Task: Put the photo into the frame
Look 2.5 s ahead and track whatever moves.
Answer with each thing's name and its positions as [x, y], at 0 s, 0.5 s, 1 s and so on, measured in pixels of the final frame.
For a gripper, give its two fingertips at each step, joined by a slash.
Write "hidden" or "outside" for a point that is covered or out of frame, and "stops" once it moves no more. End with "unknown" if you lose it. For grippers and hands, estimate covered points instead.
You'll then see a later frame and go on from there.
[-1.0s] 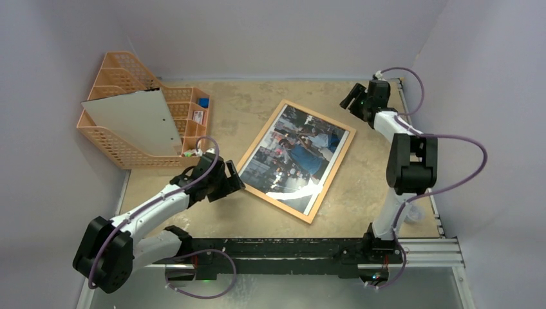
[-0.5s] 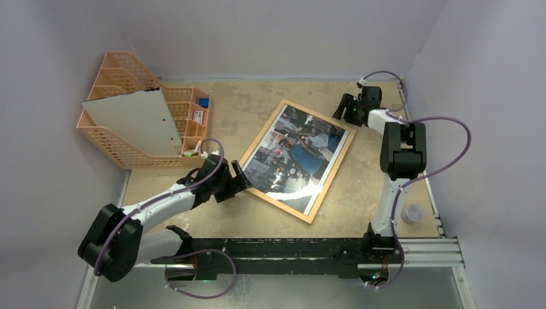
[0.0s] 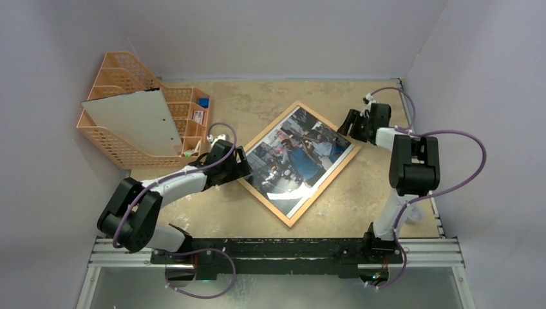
robot's left gripper: [233, 177]/[252, 170] [228, 158]/[248, 155] [233, 141]/[253, 140] [221, 123]/[245, 120] [190, 116]/[217, 111] [155, 135]/[184, 131]
robot's right gripper: [337, 131]/[348, 135] [339, 153]/[350, 158] [341, 162]/[354, 169] [356, 139]/[372, 148] [383, 123]/[405, 138] [414, 129]/[434, 151]

